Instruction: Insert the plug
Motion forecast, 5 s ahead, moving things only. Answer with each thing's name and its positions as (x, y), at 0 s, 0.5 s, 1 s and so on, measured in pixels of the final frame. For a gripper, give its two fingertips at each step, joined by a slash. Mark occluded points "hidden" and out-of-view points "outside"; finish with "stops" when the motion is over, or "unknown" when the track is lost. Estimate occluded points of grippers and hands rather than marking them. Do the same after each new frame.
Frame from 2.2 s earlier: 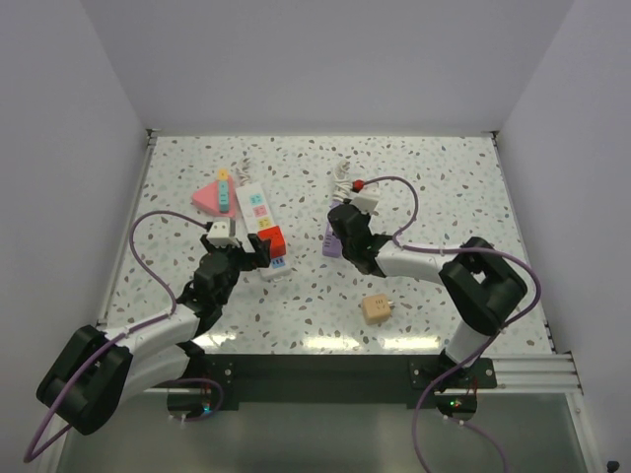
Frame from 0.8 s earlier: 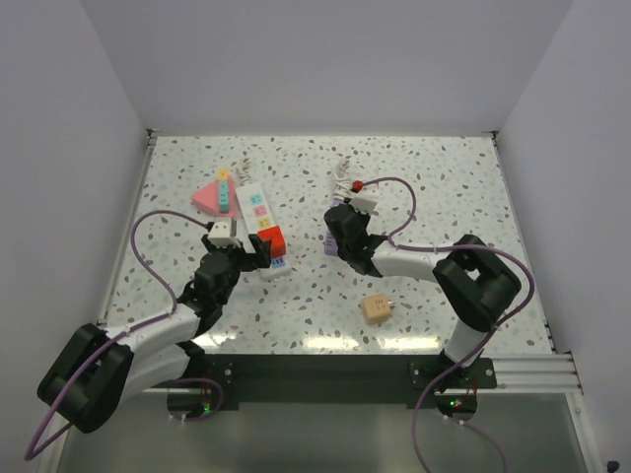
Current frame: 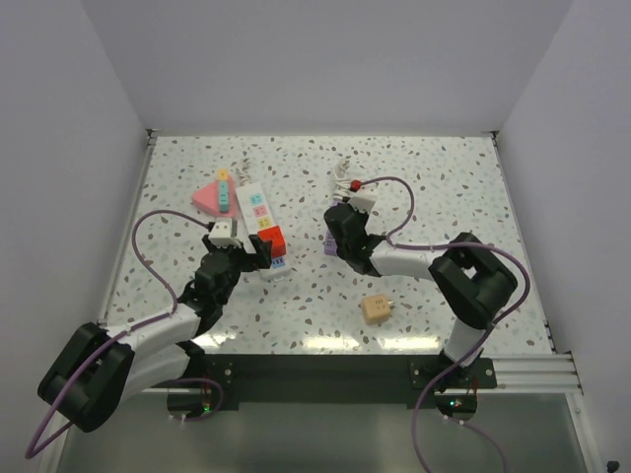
robot's left gripper: (238, 240)/(269, 240) (238, 240)/(269, 240) (238, 240)/(269, 240) (238, 240)/(269, 241) (238, 240)/(269, 241) (239, 240)/(270, 241) (238, 239)/(270, 240) (238, 239)/(269, 240) (255, 244)/(287, 251) (299, 263)/(325, 286) (353, 284)/(370, 316)
robot's right gripper: (344, 211)/(349, 212) (342, 213)/(348, 214) (339, 211)/(344, 212) (335, 209)/(340, 209) (334, 209)/(340, 210) (333, 211)/(338, 211) (335, 211)/(340, 212) (353, 218)/(358, 219) (337, 225)/(364, 224) (357, 216)/(393, 218) (371, 224)/(405, 227)

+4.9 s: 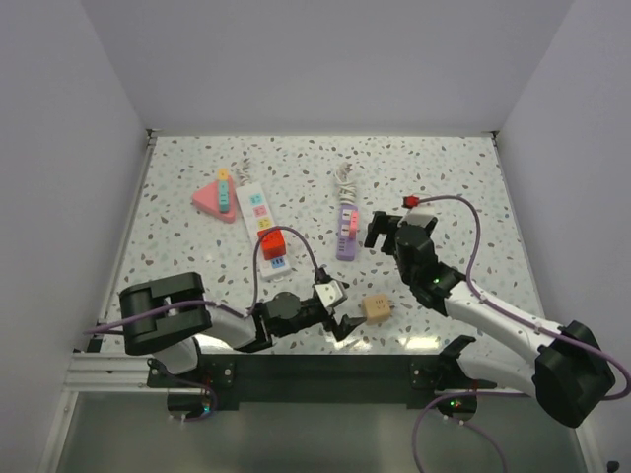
tan cube plug adapter: (376, 308) (376, 308) (378, 309) (359, 299) (335, 286) (323, 279) (314, 257) (311, 244) stops
robot's left gripper: (349, 284)/(366, 316) (370, 282)/(386, 315) (376, 293)/(387, 321) (366, 299)/(373, 321) (340, 274)/(343, 299) (327, 269)/(329, 294) (315, 245)/(325, 264) (309, 233)/(322, 243) (310, 235)/(323, 240) (311, 240)/(322, 243) (312, 240)/(324, 243)
robot's right gripper: (370, 224)/(404, 226) (377, 228)/(411, 231) (384, 231)/(417, 236) (390, 229)/(423, 234) (380, 230)/(412, 231) (374, 232)/(404, 226) (360, 240)/(386, 226) (342, 261)/(360, 237) (320, 271)/(338, 245) (310, 267)/(329, 240) (305, 262)/(323, 239)

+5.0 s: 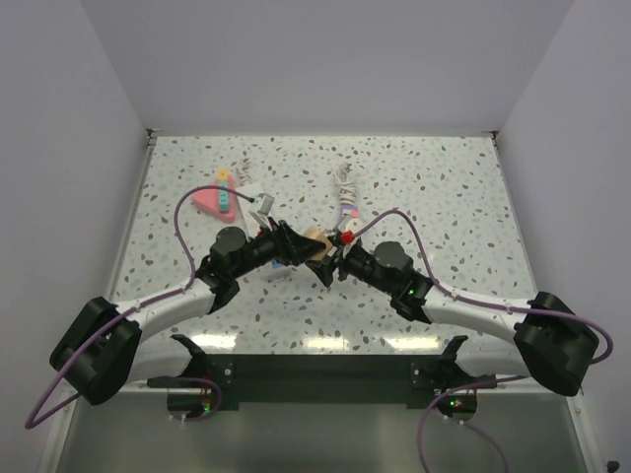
tan cube plug adapter: (315, 243) (313, 244) (315, 243) (323, 239) (329, 244) (326, 263) (325, 278) (322, 282) (320, 284) (325, 277) (333, 254)
robot's left gripper: (312, 240)/(324, 243) (310, 241)/(321, 244) (307, 240)/(322, 246) (294, 228)/(311, 238) (287, 219)/(304, 250) (303, 250)/(301, 293) (316, 262)/(307, 304) (335, 267)/(323, 307) (335, 272)/(325, 303) (337, 267)/(331, 295) (339, 248)/(342, 269)
robot's right gripper: (305, 261)/(323, 239) (303, 260)/(318, 239) (303, 259)/(318, 239) (318, 257)/(332, 240) (324, 251)/(333, 236) (329, 276)/(332, 265) (329, 286)/(329, 281) (325, 291)/(324, 286) (326, 292)/(324, 288) (322, 284)/(327, 279) (332, 242)/(354, 231)

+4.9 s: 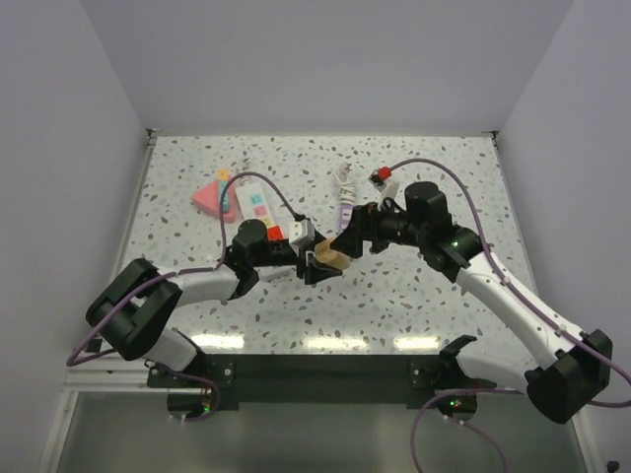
tan cube plug adapter: (333, 256) (333, 240) (332, 243) (329, 247) (326, 256) (324, 257) (323, 256) (322, 256) (316, 268) (314, 273) (314, 273)
robot's left gripper: (339, 249)/(342, 271) (341, 236)/(348, 255) (337, 238)/(345, 257) (332, 240)/(341, 258) (326, 247)/(336, 266) (323, 248)/(333, 267) (327, 247)/(336, 266) (327, 245)/(337, 263) (317, 257)/(329, 274) (310, 265)/(322, 281) (312, 263)/(324, 279)
robot's right gripper: (331, 245)/(352, 235) (333, 233)/(360, 224) (323, 239)/(350, 229) (321, 240)/(349, 229) (320, 245)/(347, 234) (330, 245)/(358, 235) (323, 252)/(349, 241) (320, 252)/(344, 243) (318, 261)/(331, 255) (323, 260)/(336, 255) (320, 263)/(342, 254)

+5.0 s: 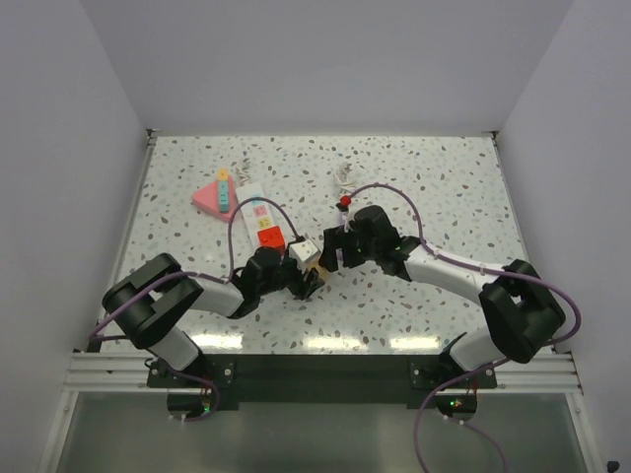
tan cube plug adapter: (314, 273) (314, 273) (314, 272) (314, 270) (317, 267) (324, 263) (327, 261) (328, 263) (327, 269) stops
robot's left gripper: (312, 263)/(324, 279) (313, 260)/(327, 278) (313, 260)/(327, 279) (315, 256)/(328, 272) (309, 245)/(328, 268) (304, 253)/(323, 275) (309, 253)/(328, 275) (317, 257)/(330, 272) (320, 262)/(331, 279) (319, 266)/(330, 283) (315, 261)/(327, 277)
robot's right gripper: (319, 263)/(342, 254) (310, 270)/(331, 261) (310, 271)/(329, 262) (310, 264)/(320, 259) (317, 261)/(332, 256) (321, 257)/(336, 253) (322, 255)/(337, 251) (323, 258)/(340, 254) (319, 269)/(340, 261) (316, 273)/(338, 263) (314, 264)/(331, 259)

